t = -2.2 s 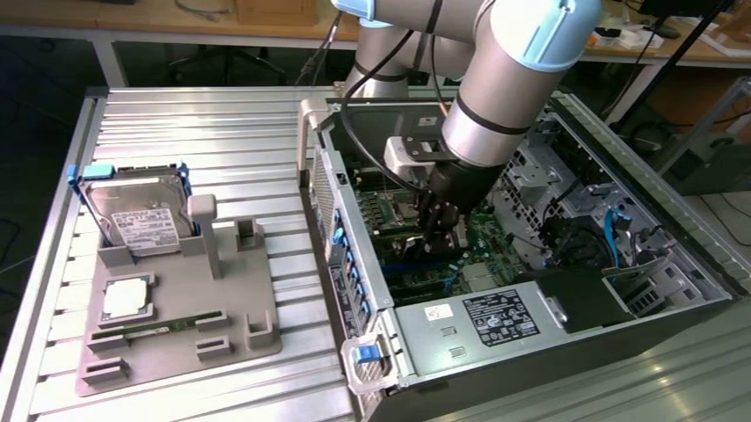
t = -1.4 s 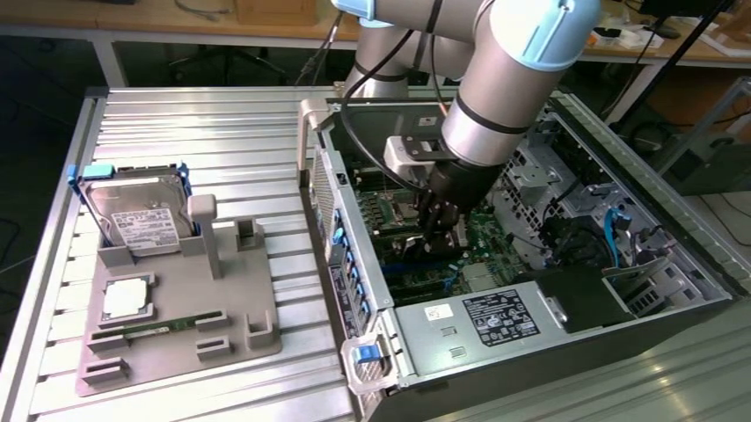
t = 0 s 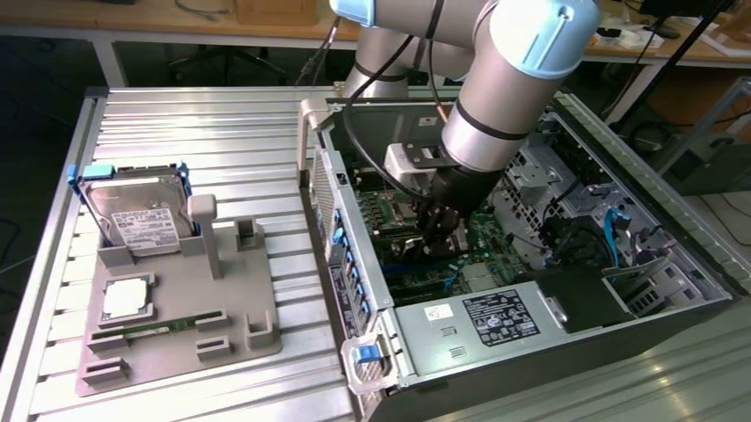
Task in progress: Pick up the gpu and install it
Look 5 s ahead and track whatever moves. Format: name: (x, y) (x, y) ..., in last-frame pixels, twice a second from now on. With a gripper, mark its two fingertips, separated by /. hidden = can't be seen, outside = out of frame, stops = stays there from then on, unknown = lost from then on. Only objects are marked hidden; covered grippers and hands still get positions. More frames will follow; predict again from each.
gripper: (416, 246)/(421, 256) (416, 248)/(420, 258) (415, 249)/(419, 259) (415, 249)/(419, 259) (415, 249)/(419, 259) (414, 251)/(418, 261) (415, 249)/(419, 260) (415, 235)/(425, 261) (418, 222)/(431, 253) (421, 223)/(430, 245) (425, 233)/(426, 235)

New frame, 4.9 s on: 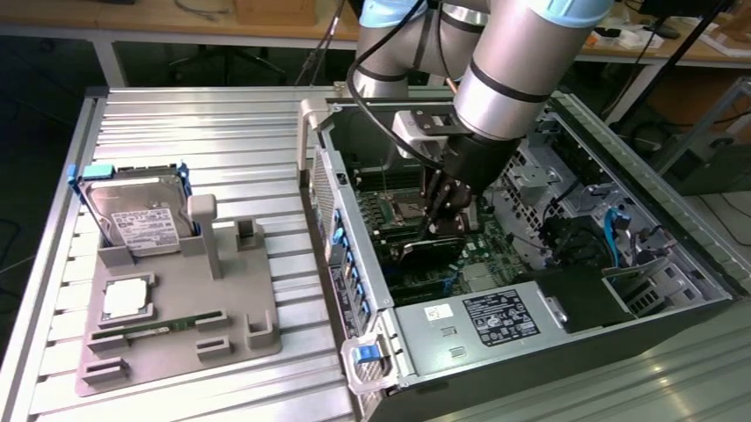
gripper: (424, 231)/(427, 237) (425, 234)/(426, 234) (425, 234)/(426, 234) (425, 234)/(426, 234) (425, 234)/(426, 234) (425, 238)/(425, 238) (427, 240)/(427, 241) (425, 240)/(425, 240) (424, 241)/(424, 242) (425, 232)/(425, 233) (411, 227)/(412, 227)

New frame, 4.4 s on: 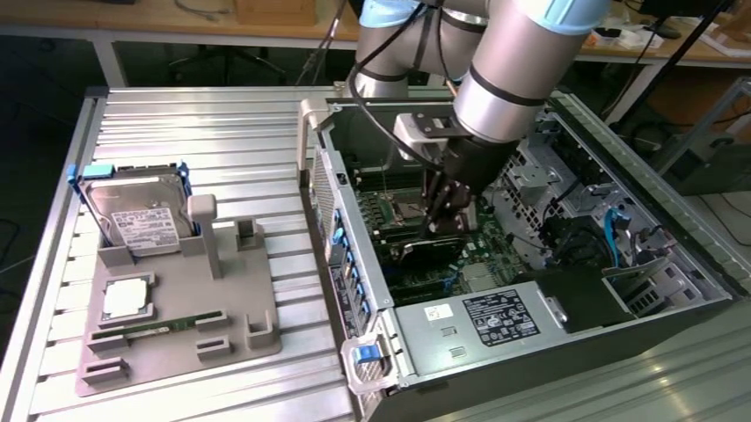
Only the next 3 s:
gripper: (426, 234)/(426, 234) (416, 227)/(416, 228) (397, 228)/(397, 229) (379, 231)/(379, 231) (372, 232)/(372, 232) stops

